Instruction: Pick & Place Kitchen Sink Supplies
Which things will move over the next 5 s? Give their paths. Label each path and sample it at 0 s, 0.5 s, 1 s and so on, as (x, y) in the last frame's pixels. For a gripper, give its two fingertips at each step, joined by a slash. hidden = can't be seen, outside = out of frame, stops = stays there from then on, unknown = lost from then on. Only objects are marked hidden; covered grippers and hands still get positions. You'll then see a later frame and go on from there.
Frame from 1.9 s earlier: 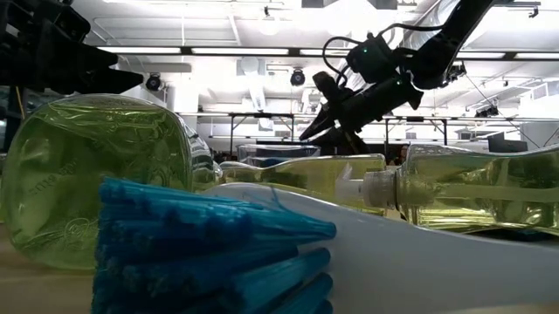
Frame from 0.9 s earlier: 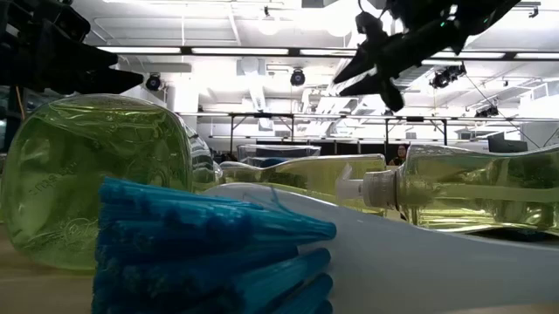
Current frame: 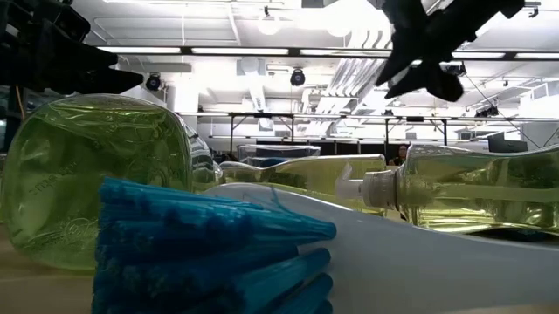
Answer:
robot's right gripper: (377, 89)/(385, 99) (423, 101)/(434, 113) (449, 138)/(479, 156) (455, 174)/(498, 183) (467, 207)/(510, 209) (472, 228)/(515, 223) (476, 231)/(523, 226) (467, 218)/(514, 219) (476, 214)/(532, 218) (505, 220)/outside (503, 219)/(543, 218)

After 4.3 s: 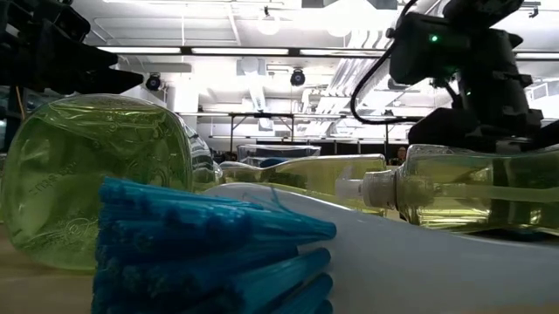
yellow dish soap bottle: hidden hidden hidden (451, 152) (412, 133) (352, 85) (320, 68) (307, 66) (291, 76) (285, 70) (276, 62)
robot's left gripper: (141, 80)/(116, 61) (141, 80)/(116, 61) (141, 80)/(116, 61) (141, 80)/(116, 61) (141, 80)/(116, 61) (141, 80)/(116, 61) (141, 80)/(116, 61) (146, 81)/(128, 69) (145, 59)/(125, 43) (143, 59)/(120, 40) (161, 34)/(151, 22)
robot's right gripper: (494, 217)/outside (506, 219)/(554, 219) (505, 219)/(542, 218) (453, 190)/(480, 189) (393, 156)/(413, 156) (326, 99)/(346, 102) (297, 87)/(313, 91) (287, 86)/(302, 90) (270, 91)/(283, 96) (267, 87)/(280, 93) (259, 63)/(270, 74)

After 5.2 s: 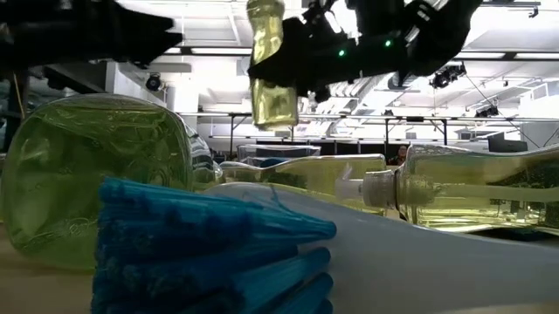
yellow dish soap bottle: (272, 59) (240, 67) (238, 63) (236, 59) (236, 76) (237, 76) (237, 76) (237, 76) (237, 77) (236, 77) (230, 86)
robot's left gripper: (186, 38)/(178, 25) (235, 55)/(228, 41) (234, 33)/(223, 18) (245, 29)/(231, 7) (248, 37)/(233, 13) (254, 35)/(239, 13) (253, 33)/(240, 15) (253, 33)/(240, 15) (253, 34)/(239, 15) (252, 32)/(239, 15) (254, 43)/(245, 28)
robot's right gripper: (248, 73)/(259, 83) (218, 82)/(231, 90) (215, 76)/(226, 86) (211, 74)/(222, 85) (214, 85)/(226, 95) (215, 86)/(226, 96) (216, 87)/(227, 97) (216, 89)/(227, 98) (216, 89)/(227, 99) (213, 86)/(230, 102) (223, 78)/(241, 94)

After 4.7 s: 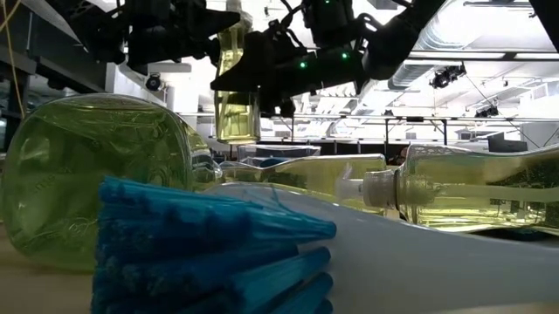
yellow dish soap bottle: (236, 77) (225, 92) (215, 107) (203, 120) (192, 128) (197, 137) (192, 148) (189, 155) (187, 160) stops
clear plastic bin: (279, 166) (284, 166) (290, 166) stops
robot's left gripper: (252, 33)/(239, 16) (248, 52)/(244, 39) (232, 65)/(236, 58) (209, 82)/(222, 78) (195, 90)/(210, 87) (197, 102)/(213, 99) (191, 114)/(209, 112) (190, 116)/(207, 117) (186, 125)/(203, 124) (187, 127)/(212, 125) (188, 122)/(211, 121)
robot's right gripper: (213, 85)/(231, 102) (238, 75)/(256, 90) (262, 80)/(282, 92) (267, 84)/(290, 95) (266, 80)/(291, 92) (269, 89)/(293, 102) (269, 90)/(293, 101) (269, 90)/(293, 101) (268, 89)/(292, 101) (268, 90)/(292, 102) (270, 94)/(294, 106)

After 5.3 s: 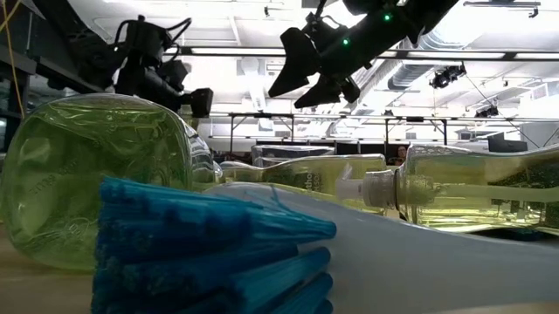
blue sponge: (510, 236) (510, 236) (510, 236) (510, 236) (510, 236) (510, 236) (510, 236) (509, 234) (497, 226) (442, 189) (387, 152)
robot's left gripper: (185, 115)/(208, 116) (177, 97)/(200, 96) (174, 82)/(193, 79) (175, 71)/(191, 66) stops
robot's right gripper: (270, 95)/(294, 106) (269, 94)/(292, 106) (272, 96)/(290, 109) (396, 128)/(425, 138) (437, 174)/(482, 186) (449, 209)/(494, 223) (460, 213)/(486, 221) (462, 214)/(478, 219) (468, 216)/(470, 217) (465, 195)/(465, 195) (414, 146)/(414, 146)

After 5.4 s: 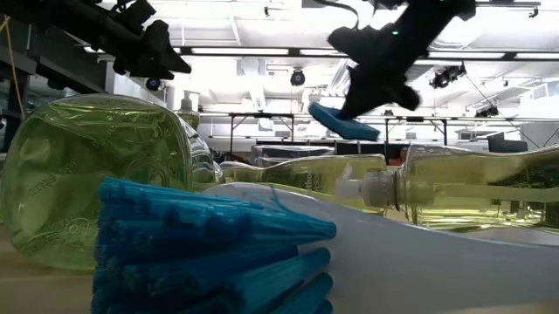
blue sponge: (343, 123) (309, 101) (293, 116) (290, 138) (292, 148) hidden hidden hidden hidden hidden hidden
robot's left gripper: (174, 77)/(190, 71) (174, 77)/(190, 71) (174, 77)/(190, 71) (174, 77)/(190, 71) (174, 77)/(190, 71) (173, 77)/(190, 71) (172, 79)/(189, 74) (172, 80)/(188, 76) (173, 81)/(188, 75) (172, 66)/(177, 49) (171, 51)/(166, 23)
robot's right gripper: (338, 121)/(338, 121) (308, 98)/(308, 98) (295, 114)/(295, 114) (292, 135)/(292, 135) (294, 146)/(294, 146) (293, 149)/(298, 152) (291, 143)/(298, 147) (289, 114)/(295, 119) (308, 87)/(312, 97) (353, 68)/(355, 87) (460, 64)/(460, 124)

